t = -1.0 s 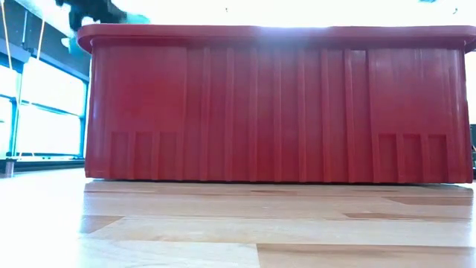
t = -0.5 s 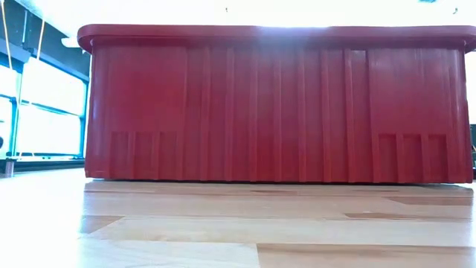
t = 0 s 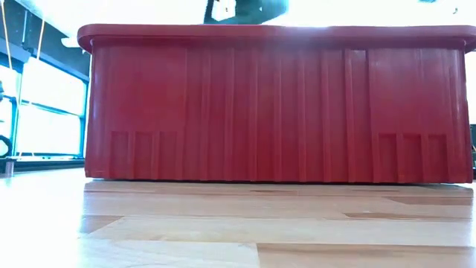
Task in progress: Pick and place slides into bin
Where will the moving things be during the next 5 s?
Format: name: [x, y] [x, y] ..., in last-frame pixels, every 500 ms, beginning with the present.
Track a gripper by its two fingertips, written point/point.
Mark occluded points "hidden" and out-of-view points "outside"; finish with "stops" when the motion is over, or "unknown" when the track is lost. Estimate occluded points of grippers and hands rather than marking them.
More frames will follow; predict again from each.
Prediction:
left gripper: [274, 46]/[251, 48] [276, 61]/[250, 63] [278, 75]/[249, 77] outside outside outside outside outside outside outside outside
right gripper: outside outside outside outside outside outside outside outside [452, 104]/[461, 109] [416, 69]/[430, 63] [398, 52]/[409, 36]

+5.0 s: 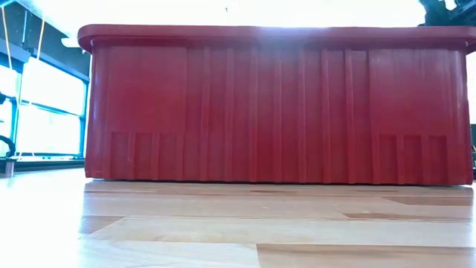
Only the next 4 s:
left gripper: outside outside [114, 30]/[100, 48] [117, 27]/[105, 52] [120, 24]/[111, 56] stops

